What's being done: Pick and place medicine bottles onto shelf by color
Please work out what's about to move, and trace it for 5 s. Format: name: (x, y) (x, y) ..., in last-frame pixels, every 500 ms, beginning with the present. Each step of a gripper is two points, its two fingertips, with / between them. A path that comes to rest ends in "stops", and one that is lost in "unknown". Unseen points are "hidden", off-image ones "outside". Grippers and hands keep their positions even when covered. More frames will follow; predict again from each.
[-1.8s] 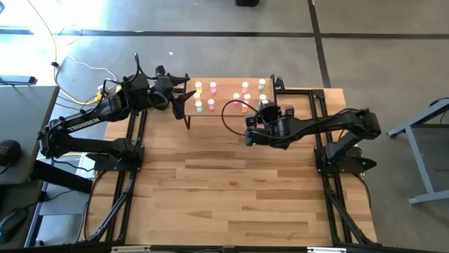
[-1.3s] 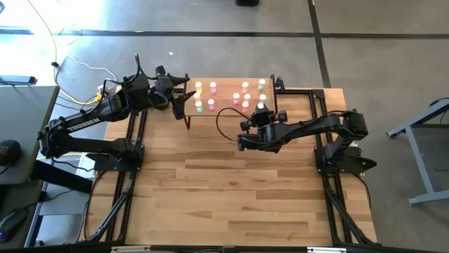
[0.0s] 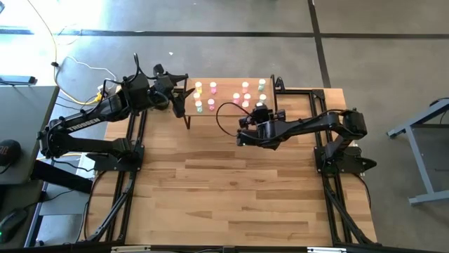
yellow bottle with white cap: (259, 108) (260, 99) (250, 89) (235, 85) (226, 87) (224, 88) (222, 88) (221, 86) (221, 83) (220, 80) (224, 81)
robot's left gripper: (189, 77)/(195, 88) (189, 77)/(195, 89) (202, 84)/(206, 95) (216, 91)/(218, 100) (222, 88)/(224, 96) (223, 90)/(223, 97) (223, 91)/(223, 95) (223, 92)/(223, 94) (223, 90)/(223, 93) (222, 83)/(223, 86) (225, 81)/(227, 85)
robot's right gripper: (257, 105)/(262, 104) (258, 96)/(263, 95) (250, 84)/(255, 83) (233, 80)/(236, 77) (225, 85)/(227, 81) (224, 85)/(226, 81) (222, 85)/(224, 82) (222, 85)/(224, 81) (222, 84)/(226, 78) (235, 58)/(238, 51) (229, 69)/(232, 62)

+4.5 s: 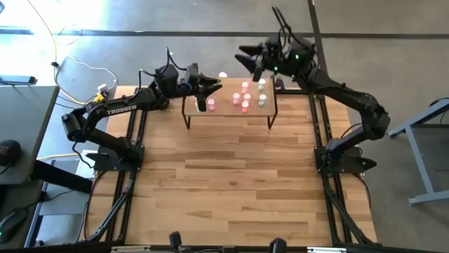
yellow bottle with white cap: (220, 80) (224, 80) (224, 79) (224, 79) (224, 78) (226, 75) (227, 78) (226, 85) (227, 85) stops
robot's left gripper: (222, 82)/(222, 86) (225, 81)/(227, 84) (225, 80)/(226, 83) (224, 79)/(226, 83) (224, 79)/(226, 83) (220, 74)/(225, 82) (210, 62)/(217, 71) stops
robot's right gripper: (235, 56)/(239, 49) (228, 70)/(231, 63) (223, 77)/(226, 70) (223, 76)/(225, 72) (224, 75)/(225, 72) (227, 69)/(228, 67) (224, 76)/(226, 74) (223, 83)/(225, 80) (224, 84)/(226, 81) stops

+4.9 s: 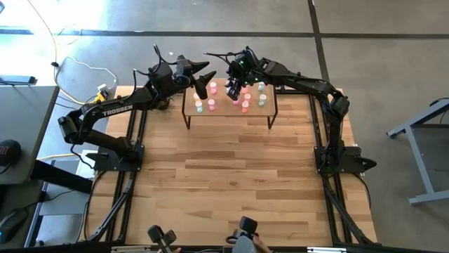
robot's left gripper: (210, 63)/(216, 71) (210, 63)/(216, 72) (210, 63)/(216, 72) (208, 80)/(212, 90) (203, 118)/(203, 130) (184, 135)/(182, 147) (182, 140)/(181, 150) (183, 142)/(184, 150) (183, 139)/(184, 149) stops
robot's right gripper: (225, 86)/(228, 81) (225, 85)/(228, 79) (225, 82)/(229, 75) (225, 78)/(230, 72) (217, 90)/(221, 84) (210, 114)/(212, 106) (249, 102)/(252, 92) (271, 123)/(274, 115) (278, 136)/(280, 129) (278, 140)/(280, 134) (279, 143)/(282, 139)

